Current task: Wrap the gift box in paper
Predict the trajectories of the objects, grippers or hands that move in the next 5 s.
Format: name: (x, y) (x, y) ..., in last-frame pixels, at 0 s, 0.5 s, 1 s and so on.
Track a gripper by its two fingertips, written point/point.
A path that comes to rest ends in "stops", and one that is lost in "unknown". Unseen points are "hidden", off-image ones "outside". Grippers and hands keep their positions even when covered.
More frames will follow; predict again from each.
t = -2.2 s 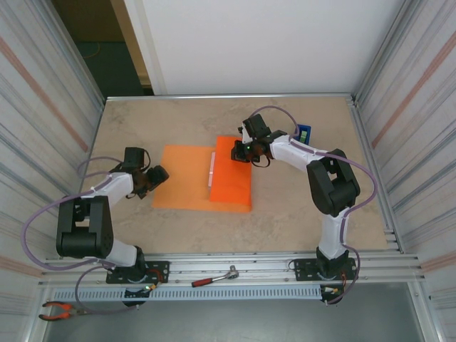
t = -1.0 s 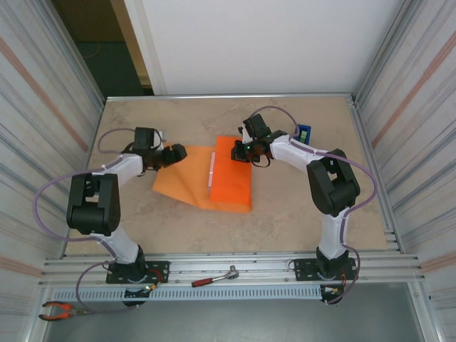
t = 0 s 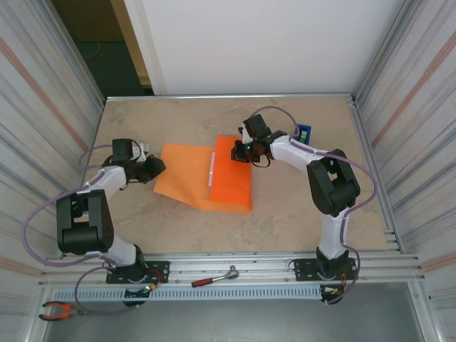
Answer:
orange wrapping paper: (204, 175) (208, 173) (221, 173) (227, 173) stops
robot's left gripper: (163, 169)/(165, 167) (170, 161)/(170, 161) (202, 166)/(202, 166) (228, 168)/(228, 168) (239, 173)/(240, 173) (241, 174)/(242, 174) (241, 175)/(241, 175) (241, 175)/(241, 175) (241, 175)/(242, 175) (242, 176)/(244, 175) (219, 153)/(228, 149)
robot's right gripper: (232, 157)/(233, 157) (233, 157)/(233, 157) (233, 157)/(233, 157) (233, 157)/(233, 157) (233, 157)/(233, 157) (233, 158)/(233, 158) (233, 157)/(233, 157) (251, 135)/(266, 141) (238, 154)/(258, 160) (239, 159)/(250, 163) (239, 159)/(248, 162)

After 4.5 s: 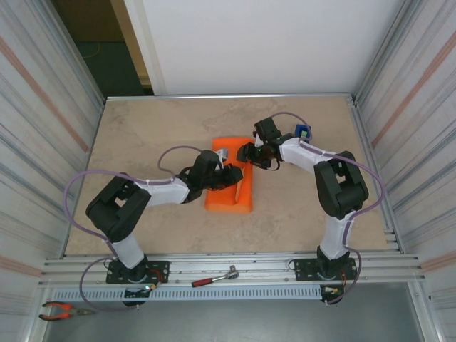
robot's left gripper: (242, 176)/(244, 175) (220, 154)/(229, 149) (206, 163)/(218, 160) (210, 170)/(223, 170) (211, 172)/(223, 172) (213, 172)/(225, 172) stops
robot's right gripper: (239, 159)/(251, 163) (239, 158)/(248, 162) (239, 159)/(248, 162) (240, 159)/(248, 162) (240, 159)/(248, 162) (248, 146)/(263, 154) (304, 138)/(313, 149) (306, 143)/(310, 150) (302, 145)/(305, 149) (303, 146)/(303, 147) (303, 143)/(303, 143)

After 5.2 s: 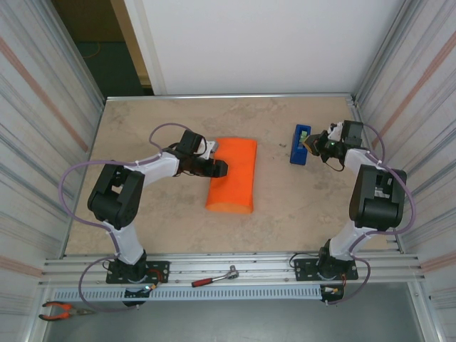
robot's right gripper: (303, 141)/(303, 142) (303, 150)/(303, 150) (303, 159)/(303, 159) (300, 160)/(300, 161) (291, 164)/(291, 164) (311, 152)/(313, 156) (308, 142)/(313, 151) (301, 142)/(304, 149) (303, 146)/(305, 150) stops

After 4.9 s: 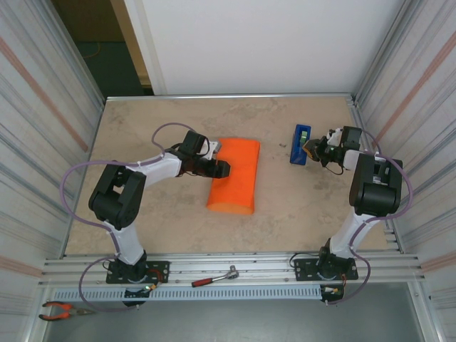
strip of clear tape: (301, 148) (300, 146) (300, 146) (299, 150) (300, 149) (299, 155) (299, 163) (297, 164) (293, 166) (281, 164) (266, 161)
robot's right gripper: (302, 146)/(303, 148) (302, 144)/(302, 144) (300, 146)/(300, 146) (301, 148)/(301, 148) (301, 147)/(301, 147) (300, 150)/(300, 151) (299, 162)/(300, 162) (297, 160)/(297, 161) (291, 163)/(291, 164) (276, 148)/(276, 148) (253, 154)/(253, 154)

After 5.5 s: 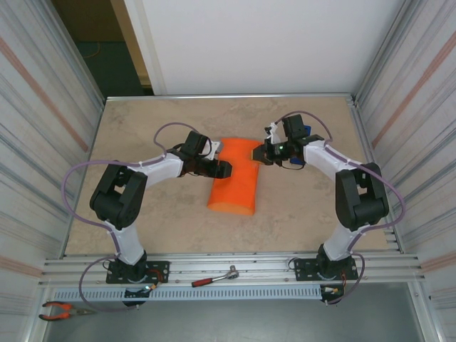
strip of clear tape: (252, 157) (258, 152) (265, 148) (267, 157) (261, 162) (256, 161) stops
robot's right gripper: (250, 158)/(251, 158) (254, 150)/(255, 150) (263, 147)/(263, 147) (268, 157)/(268, 157) (258, 163)/(258, 163) (254, 159)/(254, 159) (250, 158)/(250, 158) (248, 160)/(248, 160) (245, 159)/(250, 160) (246, 157)/(254, 157) (242, 156)/(256, 157)

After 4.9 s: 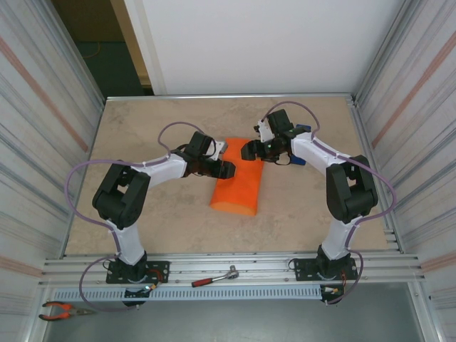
robot's right gripper: (243, 156)/(256, 157) (239, 156)/(255, 156) (235, 144)/(252, 143) (247, 153)/(250, 153) (251, 161)/(253, 161) (253, 154)/(255, 154) (259, 166)/(261, 166) (263, 164)/(265, 164) (266, 169)/(266, 169) (267, 173)/(268, 173) (262, 167)/(262, 167)

